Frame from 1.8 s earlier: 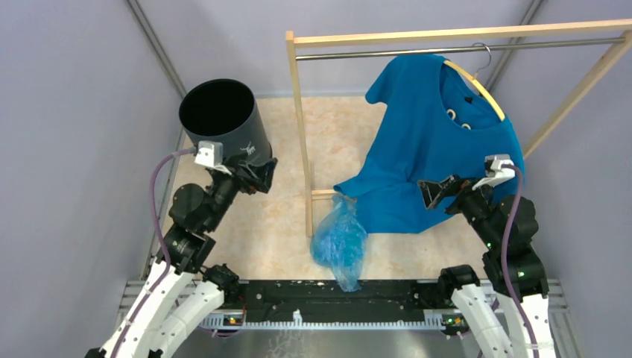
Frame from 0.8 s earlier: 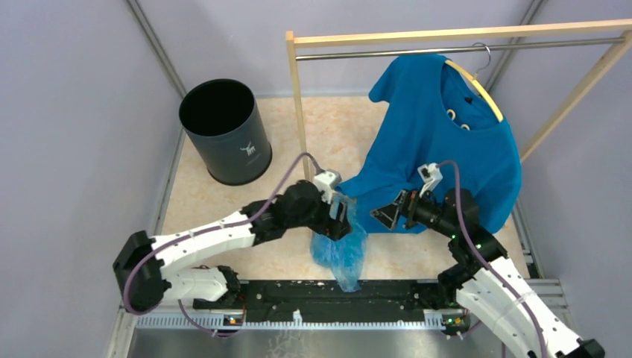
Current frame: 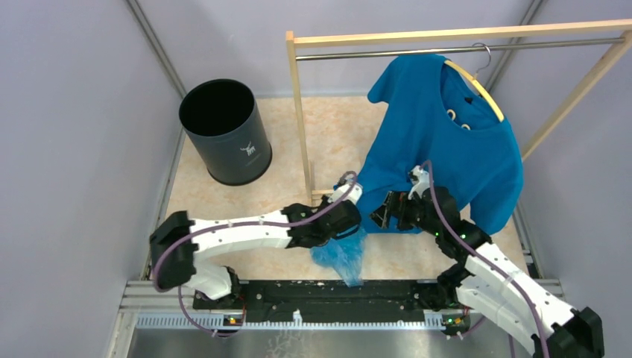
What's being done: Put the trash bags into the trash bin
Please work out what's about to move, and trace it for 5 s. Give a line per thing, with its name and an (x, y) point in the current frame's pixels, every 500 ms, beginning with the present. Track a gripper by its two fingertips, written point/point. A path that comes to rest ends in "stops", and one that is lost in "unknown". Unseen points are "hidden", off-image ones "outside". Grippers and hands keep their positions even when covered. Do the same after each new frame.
blue plastic trash bag: (340, 241) (323, 231) (307, 224) (303, 226) (321, 229) (315, 231) (328, 210) (327, 211) (322, 217) (320, 218) (327, 210)
robot's left gripper: (330, 217)/(330, 217) (280, 204)/(280, 204) (274, 205)/(274, 205) (301, 212)/(301, 212) (321, 206)/(321, 206) (316, 199)/(316, 199) (323, 202)/(323, 202) (316, 196)/(316, 196) (289, 221)/(289, 221) (287, 220)/(287, 220) (292, 215)/(292, 215)
robot's right gripper: (369, 215)/(391, 213) (342, 233)/(362, 228) (327, 224)/(344, 222) (302, 219)/(311, 216) (340, 201)/(358, 195) (324, 229)/(343, 226) (335, 212)/(335, 212) (333, 197)/(334, 197) (317, 226)/(338, 211) (358, 204)/(383, 200) (362, 201)/(362, 201)

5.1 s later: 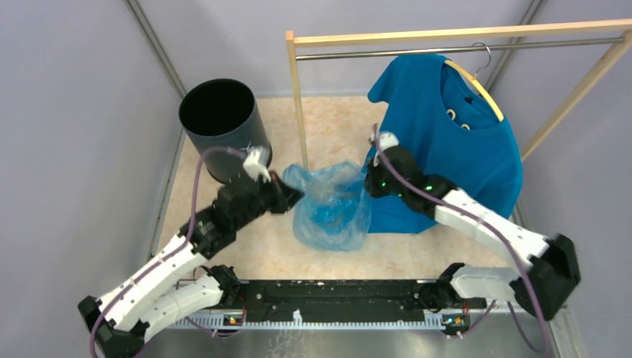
blue plastic trash bag: (330, 206) (380, 163) (343, 203) (356, 169) (334, 191) (329, 193) (298, 202) (285, 237) (285, 238) (285, 244) (311, 228)
robot's left gripper: (303, 193)/(303, 193) (310, 194)/(310, 194) (290, 182)/(290, 182) (288, 197)/(288, 197) (252, 151)/(252, 151) (275, 206)/(275, 206) (236, 160)/(236, 160) (304, 190)/(304, 190) (312, 191)/(312, 191) (313, 187)/(322, 193) (242, 149)/(276, 152)
robot's right gripper: (364, 184)/(364, 184) (391, 181)/(391, 181) (389, 176)/(389, 176) (378, 209)/(378, 209) (407, 167)/(407, 167) (379, 228)/(379, 228) (366, 183)/(366, 183) (301, 208)/(301, 208) (304, 212)/(317, 192) (305, 202)/(305, 202) (343, 194)/(343, 194)

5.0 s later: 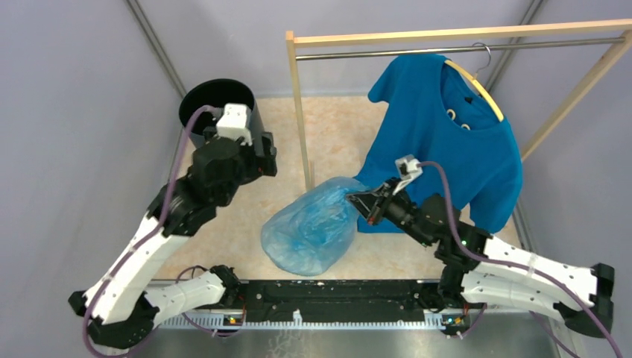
blue plastic trash bag: (313, 226) (343, 223) (342, 222) (341, 222) (339, 222) (334, 220) (319, 212) (269, 197) (229, 153) (220, 148) (212, 128)
dark grey trash bin: (225, 131) (225, 131) (224, 138) (221, 167) (236, 176) stops
robot's left gripper: (240, 146)/(275, 149) (239, 111)/(268, 113) (249, 119)/(252, 120) (253, 148)/(253, 148) (271, 163)/(271, 163) (253, 169)/(280, 177) (263, 169)/(283, 192) (241, 157)/(267, 174) (174, 154)/(207, 156) (179, 153)/(212, 152) (190, 161)/(225, 159)
robot's right gripper: (346, 193)/(346, 193) (362, 196)/(362, 196) (361, 199)/(361, 199) (355, 201)/(355, 201) (346, 197)/(346, 197) (338, 198)/(338, 198) (316, 181)/(316, 181) (262, 154)/(262, 154) (217, 86)/(217, 86) (190, 87)/(190, 87) (194, 64)/(194, 64)

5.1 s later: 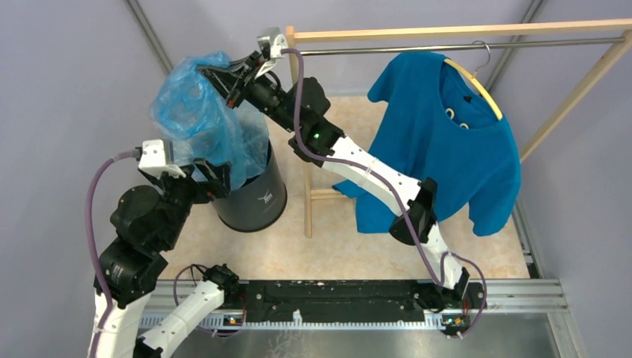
blue plastic trash bag: (210, 123) (226, 138) (231, 146) (243, 156) (258, 165) (260, 161) (260, 156) (259, 157) stops
dark grey trash bin: (238, 176) (238, 176) (238, 176) (247, 180) (261, 186) (266, 188) stops
wooden clothes rack: (459, 126) (458, 127) (458, 127) (461, 127) (465, 128) (471, 128) (474, 129) (475, 129) (483, 134) stops
blue t-shirt: (439, 146) (438, 147) (438, 147) (440, 147) (444, 147) (451, 148) (453, 148) (454, 149) (463, 150) stops
wooden clothes hanger: (470, 81) (469, 83) (469, 83) (472, 83) (479, 84) (487, 83) (490, 84) (492, 85) (504, 91) (512, 92) (508, 88)
robot's left gripper: (195, 165)/(229, 162) (211, 165)/(242, 160) (201, 164)/(234, 158) (200, 160)/(234, 152) (202, 158)/(234, 150) (220, 155)/(248, 151) (230, 155)/(254, 160) (239, 157)/(254, 159) (223, 153)/(223, 153) (223, 153)/(223, 153) (233, 155)/(233, 155)
robot's right gripper: (197, 67)/(197, 67) (214, 111)/(214, 111) (233, 148)/(233, 148) (253, 150)/(253, 150) (272, 155)/(272, 155) (251, 146)/(251, 146) (249, 142)/(249, 142) (249, 143)/(249, 143) (261, 155)/(277, 142) (271, 164)/(291, 144) (243, 168)/(260, 147)

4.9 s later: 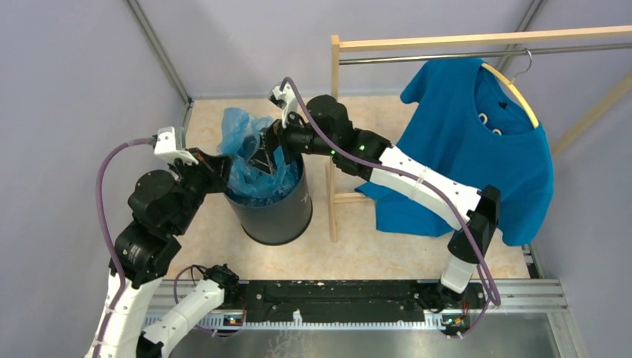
blue plastic trash bag: (259, 161) (258, 163) (253, 161) (255, 162) (259, 173) (261, 175) (259, 171) stops
robot's left gripper: (232, 155)/(232, 155) (242, 156)/(242, 156) (230, 153)/(258, 153) (227, 135)/(259, 134) (240, 146)/(271, 146) (240, 163)/(270, 162) (218, 164)/(247, 162) (251, 168)/(261, 167) (249, 171)/(251, 170) (250, 172)/(250, 172) (225, 170)/(225, 170)
robot's right gripper: (246, 163)/(264, 142) (234, 191)/(250, 165) (250, 170)/(250, 170) (263, 183)/(263, 183) (261, 177)/(261, 177) (264, 181)/(264, 181) (264, 175)/(264, 175) (258, 178)/(259, 178) (256, 180)/(258, 179) (255, 180)/(259, 178) (260, 185)/(276, 170)

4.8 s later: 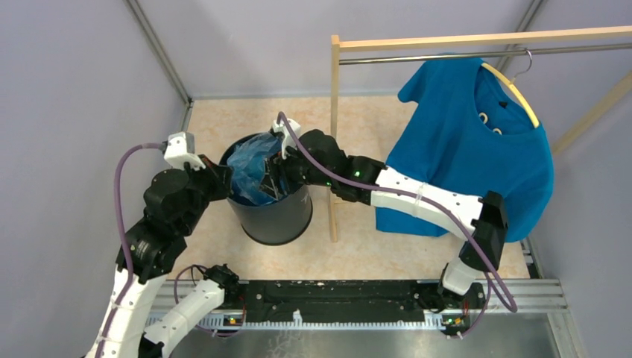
blue plastic trash bag: (257, 171) (253, 172) (252, 172) (254, 171) (253, 177) (252, 187) (254, 187) (253, 187) (253, 187) (254, 185) (256, 181)
robot's left gripper: (232, 167)/(232, 167) (218, 179)/(218, 179) (215, 180)/(215, 180) (208, 178)/(208, 178) (215, 202)/(215, 202) (231, 216)/(231, 216) stops
robot's right gripper: (259, 187)/(271, 177) (270, 183)/(285, 168) (272, 178)/(272, 178) (292, 168)/(292, 168) (313, 209)/(313, 209) (314, 201)/(314, 201) (320, 202)/(332, 191) (297, 161)/(311, 136) (285, 189)/(288, 159) (276, 167)/(279, 154) (300, 121)/(300, 121)

